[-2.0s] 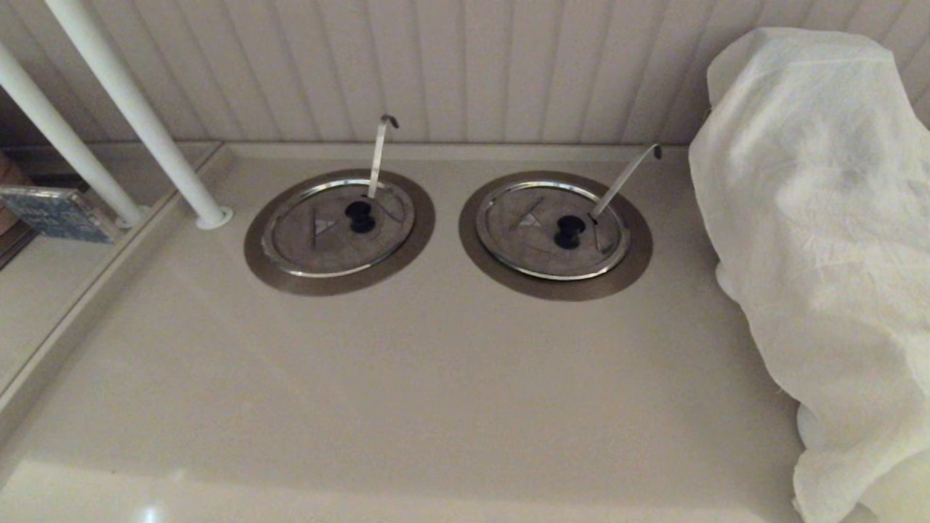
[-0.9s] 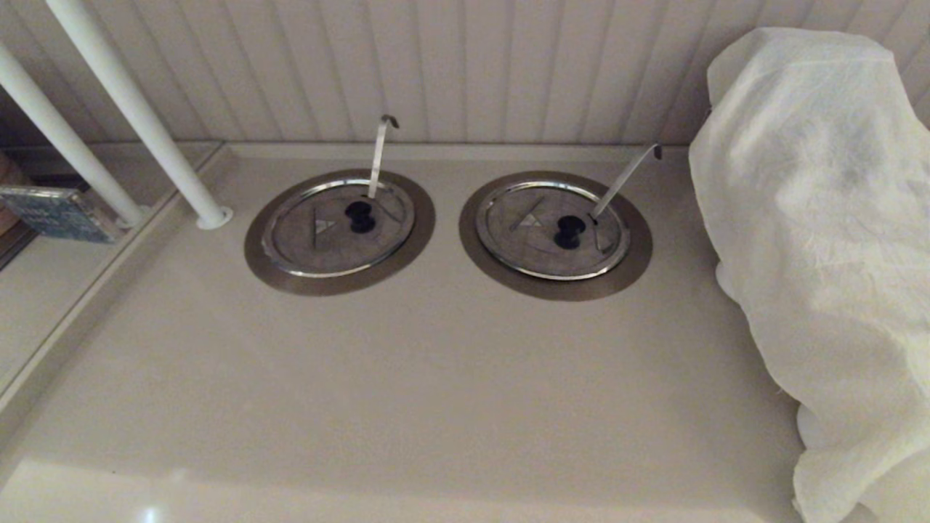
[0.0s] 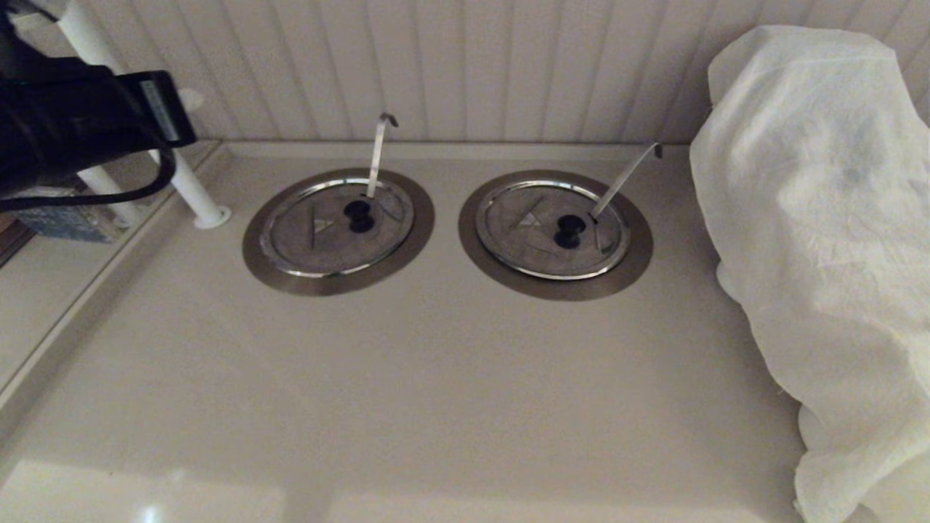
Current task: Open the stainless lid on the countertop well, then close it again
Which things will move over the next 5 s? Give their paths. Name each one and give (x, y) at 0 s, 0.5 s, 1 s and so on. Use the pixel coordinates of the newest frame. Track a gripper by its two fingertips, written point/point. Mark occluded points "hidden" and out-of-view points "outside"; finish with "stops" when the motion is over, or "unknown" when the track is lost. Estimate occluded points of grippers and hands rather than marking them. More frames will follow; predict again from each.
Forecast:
robot's left gripper: (192, 103)/(195, 102) (313, 151)/(315, 150) (319, 188)/(341, 186) (314, 202)/(360, 197) (322, 211)/(376, 205) (322, 217)/(380, 213) (314, 220)/(372, 217) (307, 216)/(367, 212) (298, 210)/(359, 206) (280, 201)/(344, 196) (264, 197)/(332, 194)

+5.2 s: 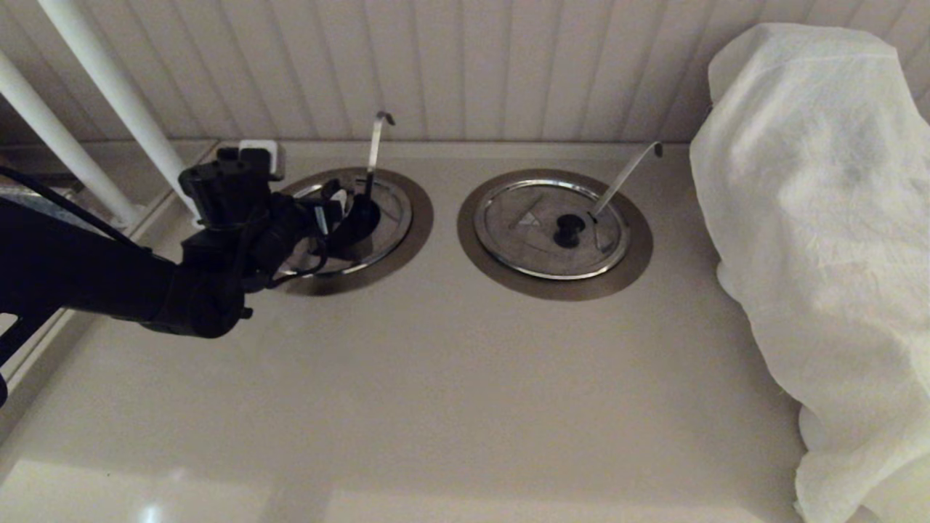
hinged stainless lid with black knob: (336, 211) (339, 211) (349, 222) (349, 222) (349, 222) (347, 221) (337, 212) (329, 208) (318, 206) (306, 208) (293, 208)
robot's left gripper: (260, 198)/(328, 196) (233, 196)/(306, 201) (219, 177)/(294, 179) (278, 190)/(344, 178) (310, 216)/(372, 207) (305, 218)/(368, 210) (275, 201)/(342, 194) (259, 196)/(329, 191) (235, 188)/(308, 185) (218, 190)/(295, 198) (183, 197)/(264, 211)

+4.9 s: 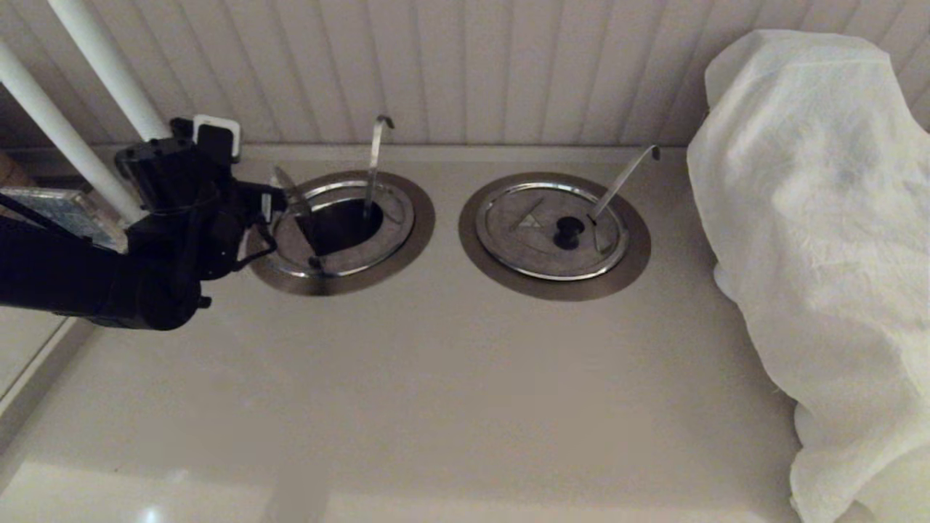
hinged stainless lid with black knob: (296, 209) (279, 214) (270, 227) stops
metal ladle with hooked handle: (373, 166) (371, 162) (371, 163) (372, 163) (372, 163) (372, 163) (372, 163) (370, 161) (365, 157) (357, 153) (341, 146)
robot's left gripper: (194, 194)/(273, 206) (134, 215)/(218, 238) (83, 157)/(186, 181) (223, 169)/(300, 172) (303, 164)/(364, 167) (344, 181)/(395, 176) (339, 179)/(389, 175) (348, 178)/(390, 175) (366, 180)/(373, 180) (365, 163)/(372, 162) (345, 148)/(347, 148)

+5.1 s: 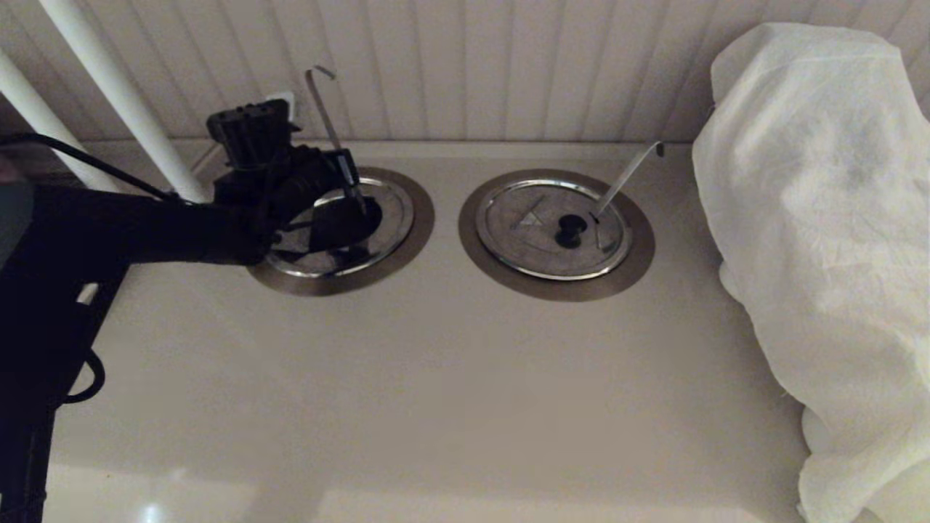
metal ladle with hooked handle: (339, 145) (321, 155) (308, 158) (320, 153) (328, 152) (316, 150) (341, 157) (334, 156) (323, 154) (317, 157) (313, 159)
robot's left gripper: (343, 150)/(345, 150) (329, 172)/(331, 172) (305, 175)/(307, 175) (323, 154)/(325, 154) (341, 170)/(343, 170) (323, 161)/(325, 161) (354, 170)/(356, 170) (331, 184)/(333, 184) (324, 160)/(326, 160) (366, 182)/(368, 182) (319, 174)/(321, 174)

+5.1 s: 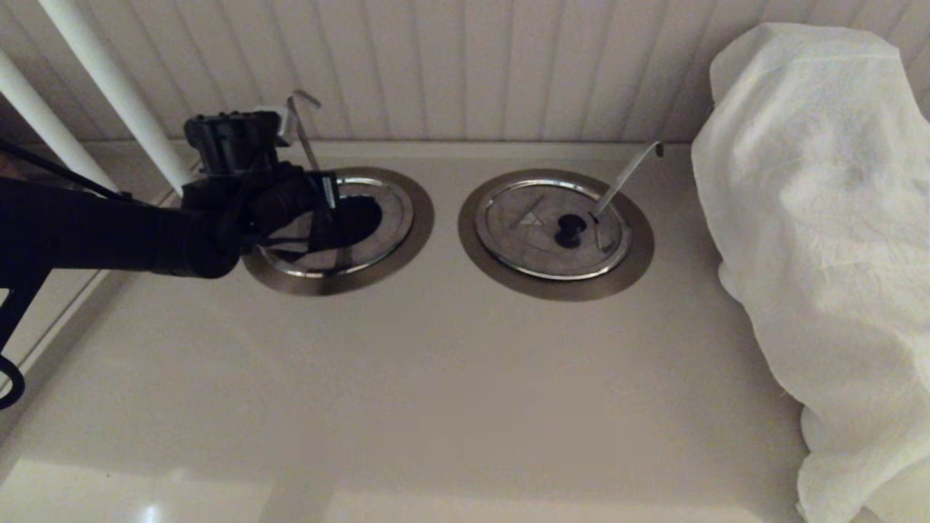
metal ladle with hooked handle: (312, 160) (324, 162) (352, 167) (359, 164) (366, 161) (365, 163) (371, 163) stops
robot's left gripper: (316, 173)/(318, 173) (319, 172)/(321, 172) (344, 183)/(358, 183) (329, 175)/(373, 174) (323, 163)/(377, 165) (303, 168)/(360, 168) (316, 178)/(375, 177) (296, 166)/(360, 162) (204, 217)/(269, 183) (198, 252)/(247, 203) (224, 240)/(266, 196)

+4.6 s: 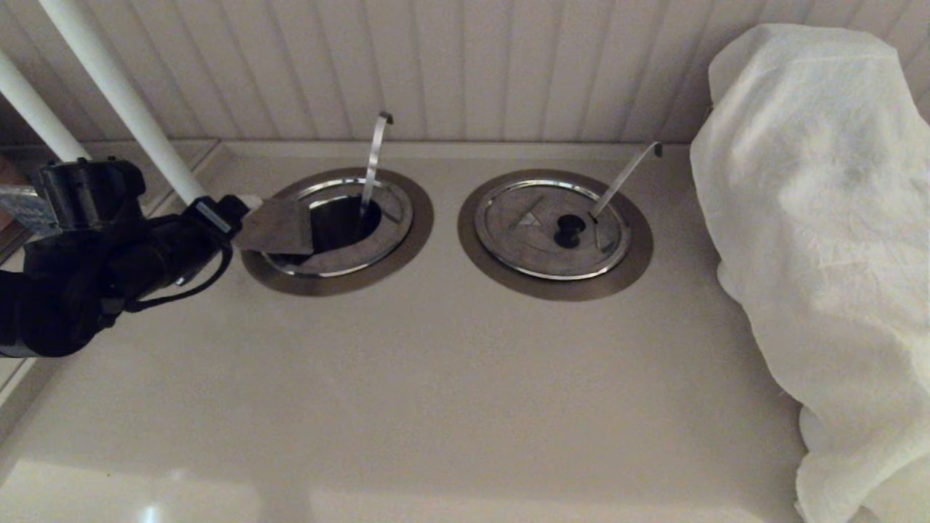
hinged stainless lid with black knob: (272, 227) (272, 226) (280, 216) (306, 209) (330, 214) (349, 222) stops
robot's left gripper: (203, 247)/(251, 199) (227, 241)/(269, 197) (254, 230)/(297, 187) (279, 205)/(321, 163) (328, 207)/(376, 172) (313, 217)/(367, 188) (293, 226)/(323, 219) (202, 225)/(205, 225) outside outside outside

